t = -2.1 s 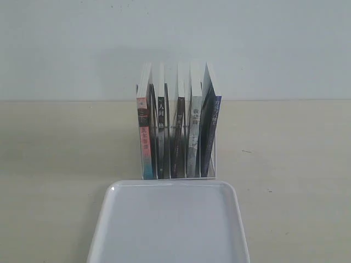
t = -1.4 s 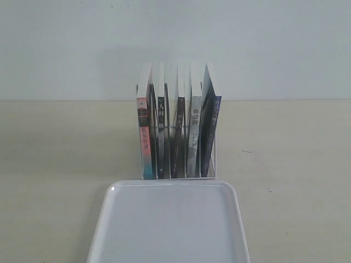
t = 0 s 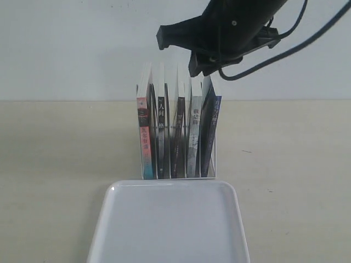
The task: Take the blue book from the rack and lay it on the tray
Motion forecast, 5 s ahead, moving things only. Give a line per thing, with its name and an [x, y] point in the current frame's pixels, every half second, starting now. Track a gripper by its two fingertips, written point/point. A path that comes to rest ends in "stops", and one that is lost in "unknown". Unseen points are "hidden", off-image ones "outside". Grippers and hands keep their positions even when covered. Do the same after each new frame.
light grey book: [194, 121] [194, 121] [194, 121] [194, 121] [194, 121] [194, 121] [194, 121] [195, 121] [196, 119] [197, 111] [201, 91]
robot's right gripper: [185, 71]/[198, 71] [176, 70]/[199, 69] [181, 73]/[196, 73] [183, 81]/[199, 80] [178, 83]/[202, 81] [182, 87]/[200, 86] [182, 88]/[201, 86] [181, 90]/[200, 88] [186, 93]/[196, 92] [188, 72]/[199, 72] [197, 41]/[209, 41]

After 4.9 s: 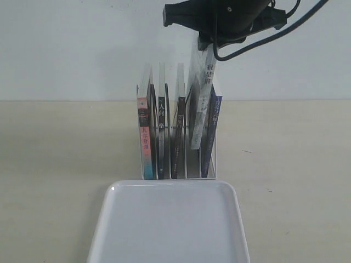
light grey book: [201, 89] [200, 98] [196, 115] [196, 121] stops
robot's right gripper: [195, 43]/[207, 44] [193, 53]/[205, 53] [187, 76]/[197, 76] [179, 74]/[200, 74] [144, 44]/[169, 42] [140, 75]/[162, 73] [144, 88]/[165, 85] [152, 88]/[162, 86] [153, 88]/[162, 87] [151, 92]/[165, 90] [151, 98]/[161, 97]

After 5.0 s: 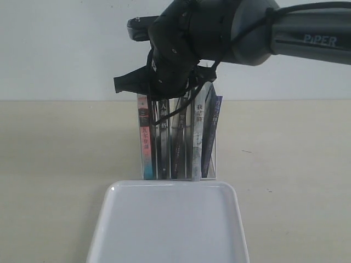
black book with white lettering: [163, 122] [165, 107] [169, 81] [172, 71] [174, 63] [170, 82] [165, 102] [161, 115] [159, 122] stops
robot's right gripper: [151, 98]/[161, 97] [157, 78]/[163, 78] [164, 35]/[171, 35] [168, 29]/[175, 29] [173, 12]/[180, 12] [166, 37]/[173, 38] [159, 74]/[166, 74] [151, 78]/[171, 78] [211, 27]/[235, 25] [200, 61]/[220, 58] [201, 76]/[220, 74]

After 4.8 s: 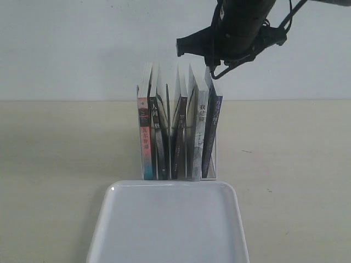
dark blue book: [211, 121] [211, 121] [210, 121] [209, 121] [210, 121] [211, 121] [211, 121] [212, 120] [214, 113] [232, 71] [307, 82]
robot's right gripper: [205, 68]/[225, 66] [198, 74]/[217, 73] [202, 70]/[221, 68] [201, 75]/[219, 74] [200, 75]/[218, 74] [200, 70]/[219, 69] [200, 84]/[218, 82] [205, 85]/[212, 84] [206, 83]/[212, 83] [227, 30]/[235, 30] outside

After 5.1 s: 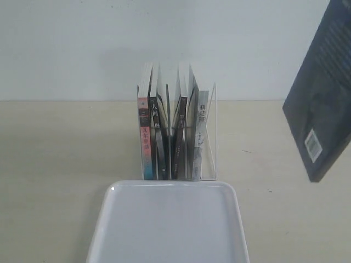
dark blue book: [325, 88] [273, 160] [251, 176] [230, 192] [223, 196] [216, 200] [196, 210] [168, 225] [163, 228] stops
robot's right gripper: outside [283, 99]/[292, 100] [244, 120]/[253, 118] [217, 142]/[226, 140] [208, 145]/[216, 143] [194, 147]/[206, 144] [162, 153]/[198, 149] [139, 145]/[175, 144] [162, 104]/[202, 102] [134, 180]/[162, 169] [139, 171]/[139, 171]

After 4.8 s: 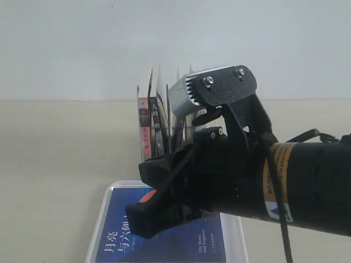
robot's right gripper: [138, 171]/[140, 170] [137, 171]/[137, 171] [161, 173]/[162, 172] [314, 137]/[315, 137] outside outside outside outside outside stops

